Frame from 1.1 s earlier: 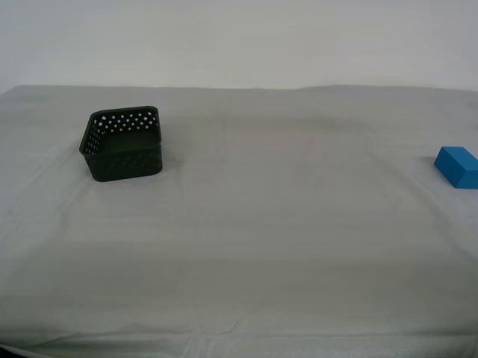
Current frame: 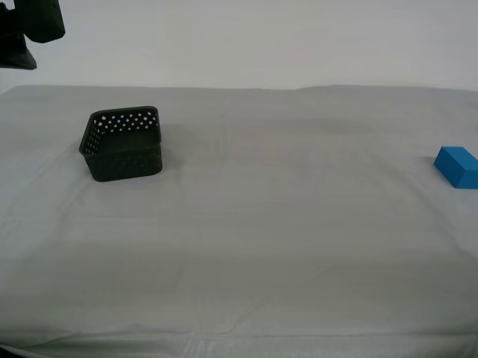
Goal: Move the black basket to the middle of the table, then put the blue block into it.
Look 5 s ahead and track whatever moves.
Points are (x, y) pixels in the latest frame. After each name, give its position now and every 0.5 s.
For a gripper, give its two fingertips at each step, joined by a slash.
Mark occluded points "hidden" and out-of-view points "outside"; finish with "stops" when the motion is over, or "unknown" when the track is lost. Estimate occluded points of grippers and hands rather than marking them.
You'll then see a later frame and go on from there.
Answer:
black perforated basket: (122, 144) (122, 144) (122, 144) (122, 144) (122, 144) (122, 137) (166, 110) (235, 108) (249, 147) (249, 159) (249, 159)
left gripper: (34, 69)/(37, 67) (58, 97)/(61, 95) (83, 116)/(89, 114) (74, 133)/(92, 128) (74, 158)/(98, 152) (91, 147)/(94, 146) (132, 120)/(136, 119) (198, 117)/(202, 115) (210, 139)/(225, 134) (188, 120)/(214, 114) (163, 92)/(192, 86)

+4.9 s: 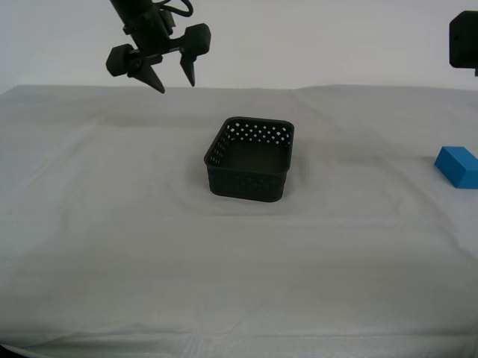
blue block: (460, 168) (460, 168) (460, 168) (461, 167) (463, 163) (369, 124) (276, 95) (258, 91) (260, 108) (261, 129) (263, 149)
left gripper: (164, 92)/(193, 87) (160, 92)/(189, 86) (158, 94)/(187, 89) (157, 94)/(186, 89) (157, 94)/(186, 89) (158, 95)/(187, 90) (155, 96)/(184, 92) stops
right gripper: outside (462, 116)/(477, 119) (455, 162)/(477, 163) (449, 160)/(475, 158) (450, 156)/(476, 154) (358, 116)/(379, 117) (265, 86)/(285, 89) (248, 83)/(267, 85) (247, 84)/(269, 87) (245, 86)/(272, 90) (243, 88)/(274, 93)

